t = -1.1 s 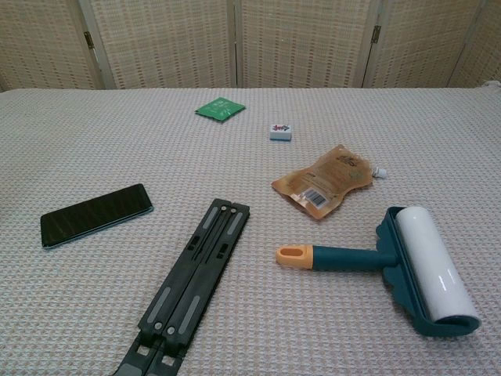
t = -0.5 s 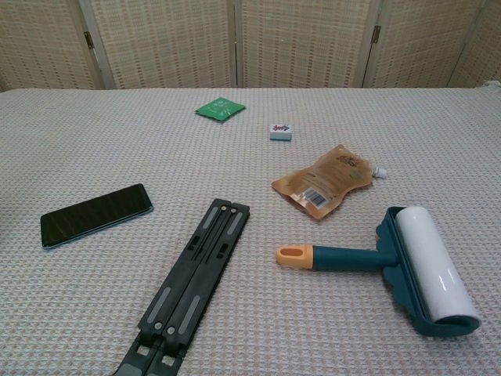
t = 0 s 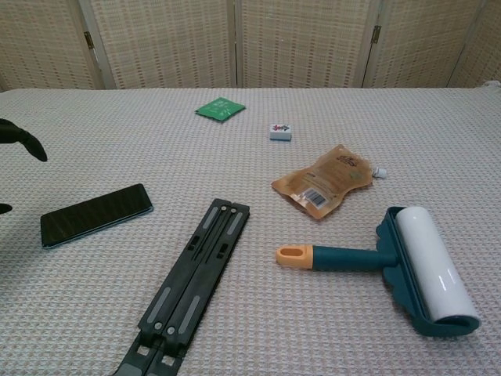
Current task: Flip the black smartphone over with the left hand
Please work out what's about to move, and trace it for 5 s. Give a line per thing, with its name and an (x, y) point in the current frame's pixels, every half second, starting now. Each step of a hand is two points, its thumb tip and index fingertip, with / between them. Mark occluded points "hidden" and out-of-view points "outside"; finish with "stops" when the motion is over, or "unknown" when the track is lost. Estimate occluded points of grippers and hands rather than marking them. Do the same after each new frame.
black smartphone with blue back: (97, 215) (97, 215) (97, 214) (97, 211) (100, 205) (100, 205) (100, 206) (101, 206) (99, 200) (98, 180) (103, 178)
left five-fingered robot hand: (11, 208)/(45, 160) (52, 232)/(85, 188) (61, 242)/(94, 196) (61, 238)/(95, 188) (66, 226)/(96, 178) (78, 234)/(105, 191) (81, 227)/(106, 192) (83, 225)/(108, 194) (79, 214)/(92, 197) (73, 181)/(83, 173) (63, 139)/(81, 122)

